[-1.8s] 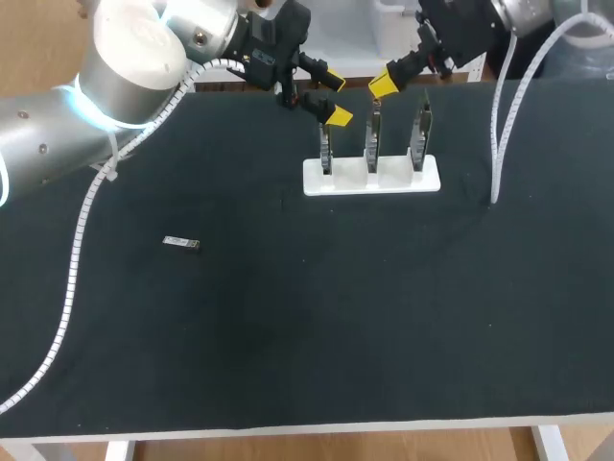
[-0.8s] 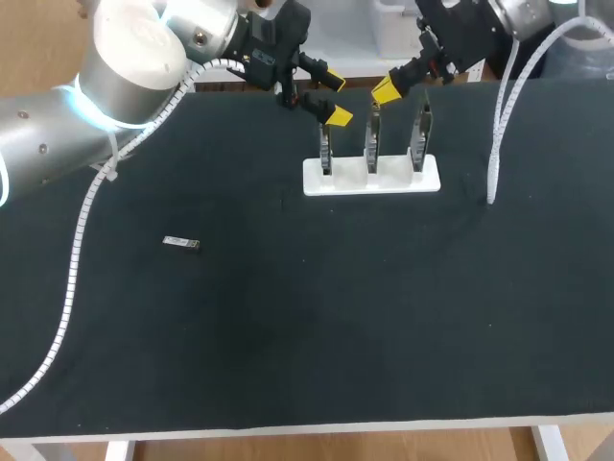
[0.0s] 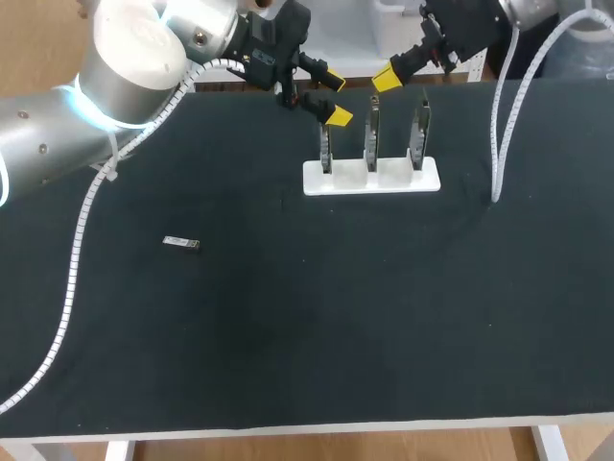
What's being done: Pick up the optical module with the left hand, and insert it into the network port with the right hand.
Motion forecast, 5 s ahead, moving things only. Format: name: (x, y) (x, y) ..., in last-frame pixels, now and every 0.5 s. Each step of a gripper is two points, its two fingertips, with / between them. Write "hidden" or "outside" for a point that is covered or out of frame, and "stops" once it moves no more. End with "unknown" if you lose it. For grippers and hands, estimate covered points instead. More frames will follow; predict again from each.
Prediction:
robot's right gripper: (376, 84)/(376, 84) (371, 89)/(371, 88) (369, 91)/(369, 91) (370, 92)/(370, 92) (372, 94)/(372, 93) (372, 95)/(371, 95) (369, 85)/(369, 85) (387, 61)/(387, 61) (424, 66)/(424, 66) (456, 71)/(456, 71) (473, 72)/(473, 72)

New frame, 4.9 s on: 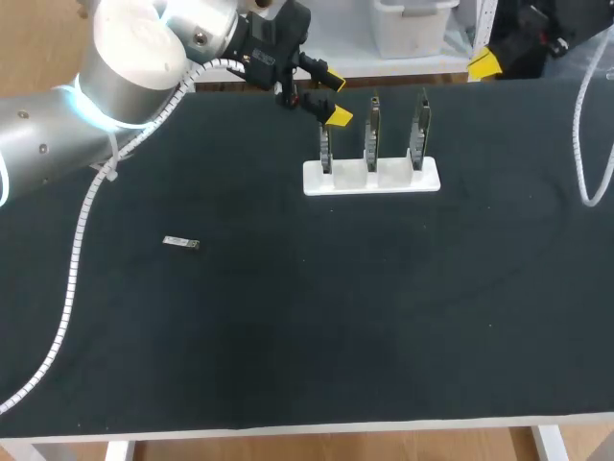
robot's right gripper: (470, 73)/(470, 73) (474, 69)/(474, 68) (468, 72)/(468, 71) (463, 75)/(463, 75) (469, 82)/(457, 69) (472, 86)/(454, 66) (472, 87)/(454, 66) (469, 86)/(453, 63) (462, 90)/(451, 66) stops

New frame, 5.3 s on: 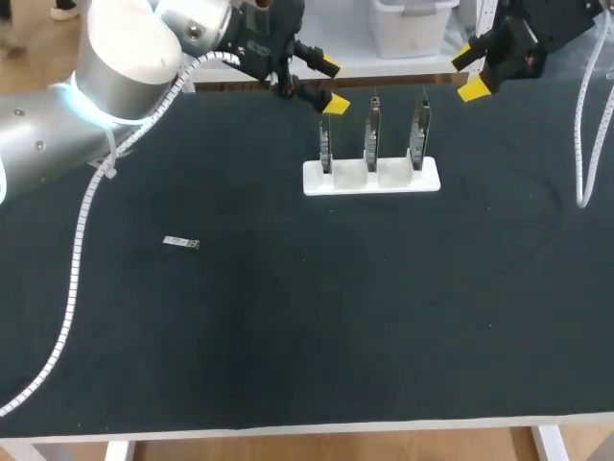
robot's left gripper: (338, 74)/(345, 106) (319, 50)/(323, 90) (244, 63)/(248, 104) (201, 115)/(199, 157) (189, 143)/(176, 184) (194, 133)/(184, 175) (206, 160)/(190, 203) (197, 197)/(177, 238) (196, 211)/(175, 252) (197, 215)/(177, 259) (189, 216)/(174, 260)

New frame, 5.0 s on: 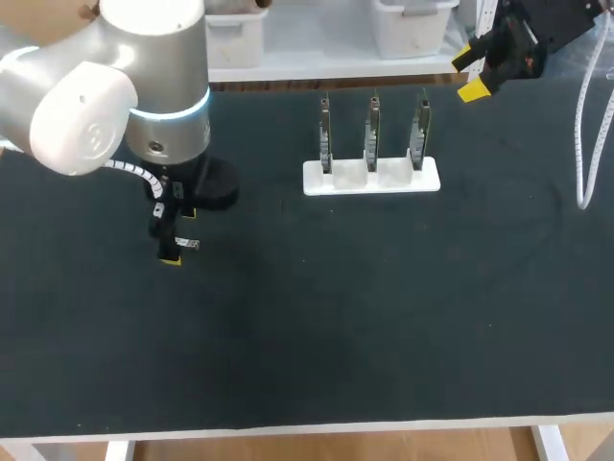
robot's left gripper: (189, 216)/(174, 260) (189, 216)/(176, 259) (186, 218)/(177, 261) (187, 218)/(177, 260) (183, 222)/(171, 264) (170, 227)/(159, 270) (173, 226)/(162, 269) (173, 225)/(163, 267) (175, 225)/(164, 266) (179, 224)/(168, 265) (176, 235)/(170, 257)

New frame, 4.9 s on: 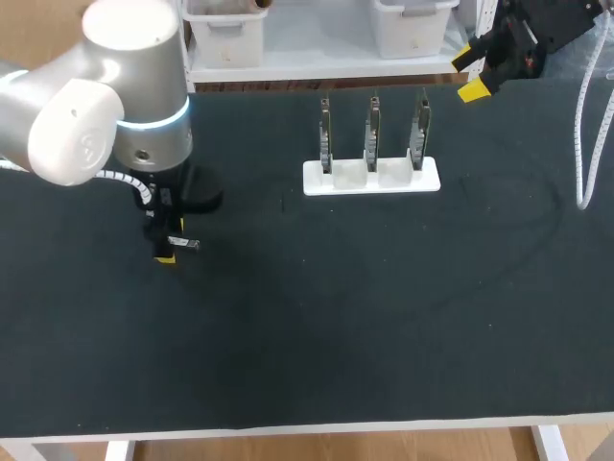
small silver optical module: (181, 243) (182, 244) (178, 239) (168, 206) (163, 188) (166, 171) (190, 118) (193, 111) (234, 79) (272, 48) (273, 39)
robot's left gripper: (177, 232)/(169, 260) (174, 245)/(172, 251) (170, 242)/(168, 247) (162, 210)/(159, 215) (161, 193)/(157, 198) (165, 177)/(162, 182) (196, 129)/(193, 135) (199, 122)/(196, 128) (205, 101)/(202, 106) (281, 59)/(279, 66) (288, 42)/(286, 48)

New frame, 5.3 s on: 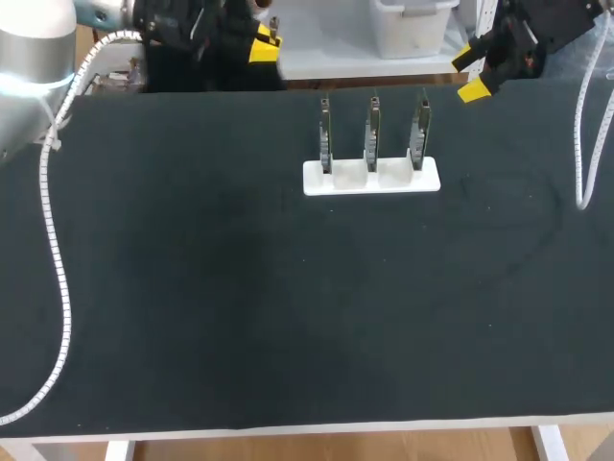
small silver optical module: (273, 34) (291, 29) (317, 31) (346, 36) (354, 32) (366, 32) (381, 31) (396, 38) (412, 45) (424, 50) (426, 52)
robot's left gripper: (280, 46)/(278, 51) (291, 48)/(289, 54) (319, 38)/(319, 44) (355, 48)/(355, 53) (361, 45)/(360, 50) (372, 44)/(371, 50) (385, 44)/(385, 49) (405, 49)/(405, 54) (418, 60)/(418, 64) (427, 63)/(427, 68) (428, 65)/(428, 69)

